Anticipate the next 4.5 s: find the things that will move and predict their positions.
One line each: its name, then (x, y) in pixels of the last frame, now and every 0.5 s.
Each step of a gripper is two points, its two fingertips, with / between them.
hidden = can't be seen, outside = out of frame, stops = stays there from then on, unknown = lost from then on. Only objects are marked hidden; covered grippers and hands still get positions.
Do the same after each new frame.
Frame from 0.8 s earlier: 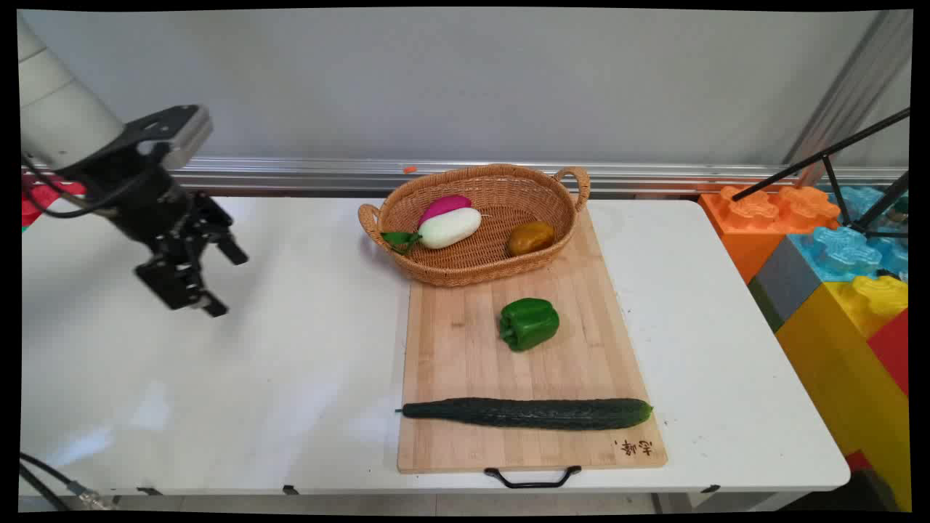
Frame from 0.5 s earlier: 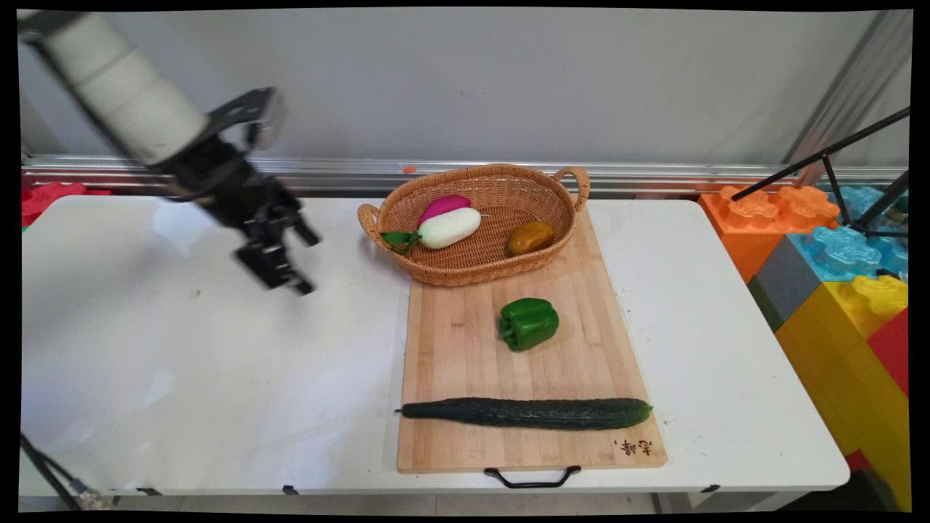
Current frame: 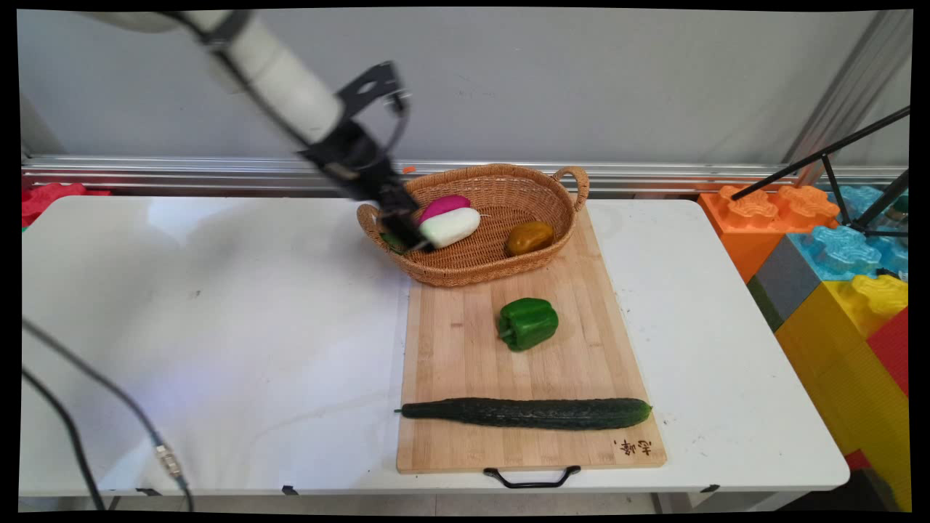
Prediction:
brown potato: (530, 238) (530, 238) (530, 238) (530, 238) (530, 238) (528, 224) (515, 213) (468, 249) (442, 311) (446, 347)
black robot gripper: (429, 248)/(421, 212) (510, 235)/(492, 203) (538, 231)/(517, 202) (544, 237)/(523, 213) (546, 241)/(526, 221) (543, 229)/(525, 210) (531, 217)/(514, 197) (485, 257)/(470, 234) (455, 325)/(447, 297) (457, 362)/(449, 335)

